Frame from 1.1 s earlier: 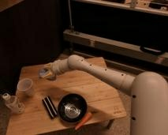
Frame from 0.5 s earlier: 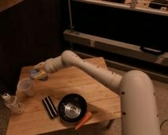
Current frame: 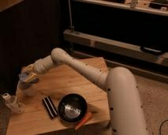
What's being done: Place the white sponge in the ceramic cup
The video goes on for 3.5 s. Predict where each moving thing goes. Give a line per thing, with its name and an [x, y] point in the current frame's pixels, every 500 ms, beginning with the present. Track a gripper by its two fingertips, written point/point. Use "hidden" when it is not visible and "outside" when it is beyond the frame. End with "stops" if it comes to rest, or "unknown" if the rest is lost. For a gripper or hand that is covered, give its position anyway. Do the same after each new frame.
pale blue-gray sponge: [28, 79] [23, 80] [20, 82] [18, 83] [17, 84] [19, 85] [21, 85] [22, 86]
robot's right gripper: [23, 76]/[23, 75] [18, 77]/[18, 76] [15, 79]/[14, 78] [12, 81]/[11, 79] [14, 86]/[8, 75] [17, 88]/[9, 72] stops

